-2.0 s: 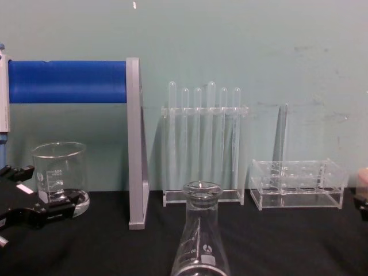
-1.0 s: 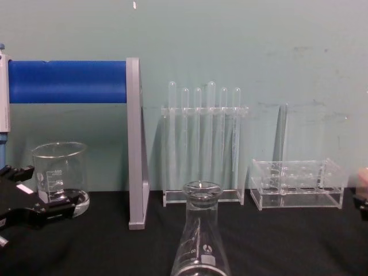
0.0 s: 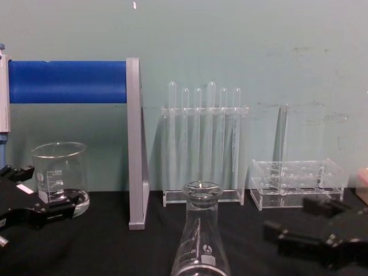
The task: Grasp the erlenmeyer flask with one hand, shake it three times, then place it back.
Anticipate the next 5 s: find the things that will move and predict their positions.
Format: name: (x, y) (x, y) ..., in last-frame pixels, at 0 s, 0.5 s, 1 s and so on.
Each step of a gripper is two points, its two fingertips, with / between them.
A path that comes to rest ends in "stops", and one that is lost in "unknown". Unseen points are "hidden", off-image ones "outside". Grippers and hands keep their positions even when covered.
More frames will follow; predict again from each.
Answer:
glass erlenmeyer flask: (201, 247) (201, 247) (201, 247) (201, 247) (201, 247) (201, 247) (201, 247) (202, 247) (203, 240) (203, 213) (207, 194)
robot's right gripper: (268, 226)/(306, 200) (222, 243)/(260, 213) (201, 239)/(240, 208) (185, 224)/(224, 196) (174, 211)/(213, 186) (168, 213)/(208, 188) (169, 214)/(207, 189) (177, 207)/(199, 193) (181, 203)/(198, 192) (181, 153)/(199, 143) (188, 135)/(207, 126)

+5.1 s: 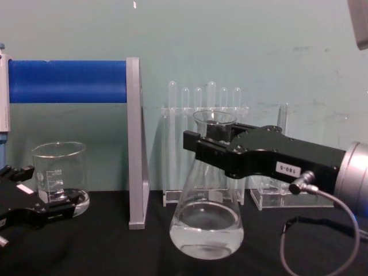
glass erlenmeyer flask: (208, 190) (208, 191) (208, 192) (187, 202) (154, 218) (153, 220) (160, 218) (241, 183) (283, 168) (250, 185) (182, 217)
robot's right gripper: (188, 135)/(207, 126) (189, 134)/(208, 126) (188, 136)/(207, 127) (181, 142)/(200, 133) (131, 160)/(153, 148) (73, 197)/(100, 178) (127, 167)/(149, 154) (226, 130)/(245, 123) (281, 119)/(300, 113) (240, 129)/(259, 122) (148, 164)/(169, 152)

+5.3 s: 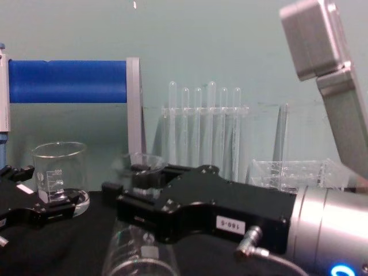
glass erlenmeyer flask: (141, 237) (189, 211) (237, 185) (300, 165) (275, 172) (209, 206) (143, 239) (163, 230) (209, 209) (254, 189) (300, 168)
robot's right gripper: (109, 185)/(133, 170) (126, 177)/(149, 163) (220, 134)/(239, 127) (287, 119)/(305, 114) (266, 125)/(284, 120) (180, 149)/(200, 141) (111, 188)/(134, 173) (131, 178)/(153, 164) (213, 139)/(231, 131) (286, 121)/(304, 116) (288, 121)/(307, 116)

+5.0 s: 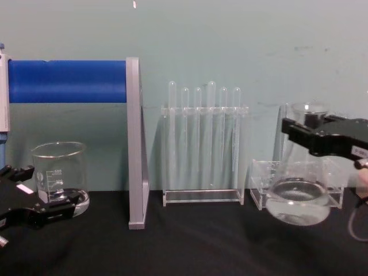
glass erlenmeyer flask: (300, 168) (257, 179) (230, 189) (222, 203) (216, 221) (213, 234) (212, 240) (214, 244) (215, 245) stops
robot's right gripper: (288, 121)/(307, 116) (237, 128)/(256, 122) (212, 134)/(231, 127) (204, 150)/(223, 142) (196, 171)/(215, 162) (194, 189)/(212, 179) (192, 197)/(211, 187) (193, 200)/(212, 190) (194, 201)/(213, 191) (190, 202)/(215, 189) (182, 208)/(224, 185)

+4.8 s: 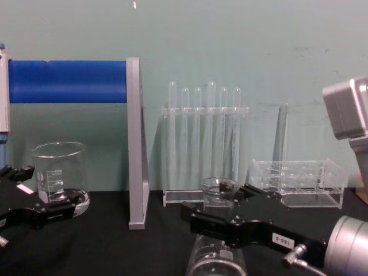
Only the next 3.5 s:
robot's right gripper: (185, 205)/(220, 187) (182, 208)/(224, 186) (199, 218)/(238, 194) (243, 230)/(280, 203) (286, 183)/(327, 166) (289, 182)/(335, 168) (285, 201)/(330, 184) (285, 201)/(330, 184)

